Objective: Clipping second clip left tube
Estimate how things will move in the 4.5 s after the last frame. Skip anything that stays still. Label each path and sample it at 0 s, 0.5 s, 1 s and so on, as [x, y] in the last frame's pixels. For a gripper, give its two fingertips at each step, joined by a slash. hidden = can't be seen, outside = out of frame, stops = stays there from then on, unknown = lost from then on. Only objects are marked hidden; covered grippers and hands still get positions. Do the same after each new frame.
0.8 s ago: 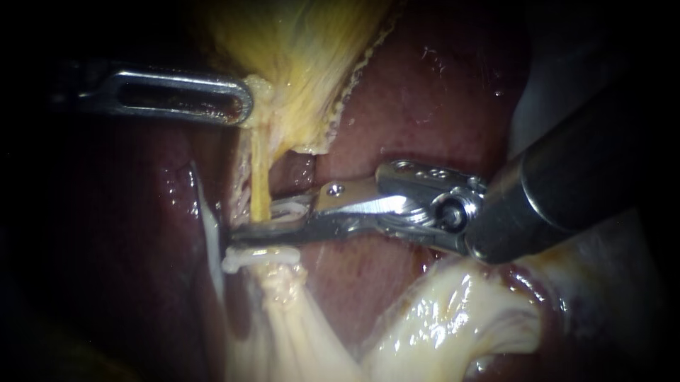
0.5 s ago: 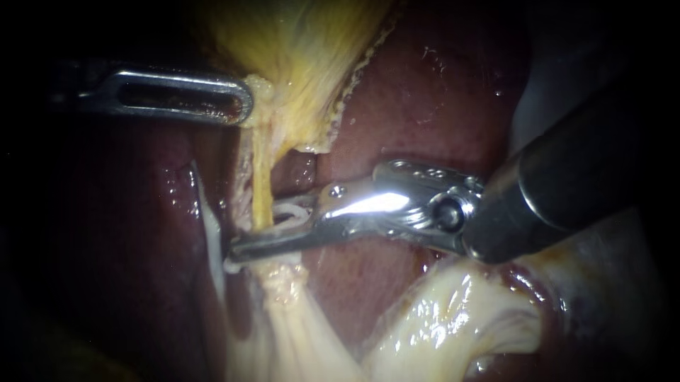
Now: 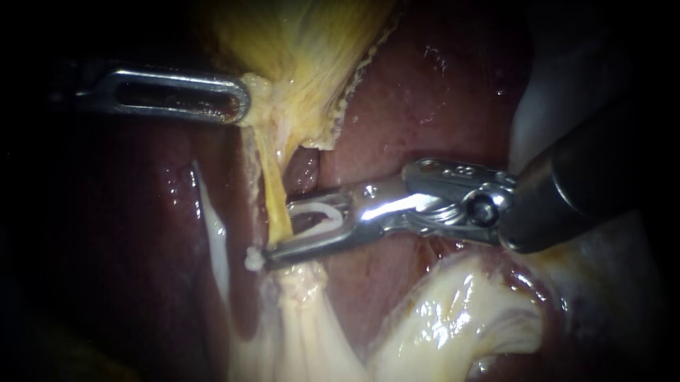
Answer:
white surgical clip: [304, 224] [353, 229] [358, 221] [340, 221] [333, 219] [327, 215] [314, 214] [291, 230] [271, 245] [276, 246]
right gripper: [265, 259]/[274, 209] [317, 263]/[318, 213] [316, 257]/[320, 202] [298, 258]/[305, 201] [294, 256]/[300, 199] [292, 249]/[295, 196] [278, 249]/[284, 196] [252, 268]/[256, 214] [231, 286]/[231, 234] [235, 280]/[233, 241]

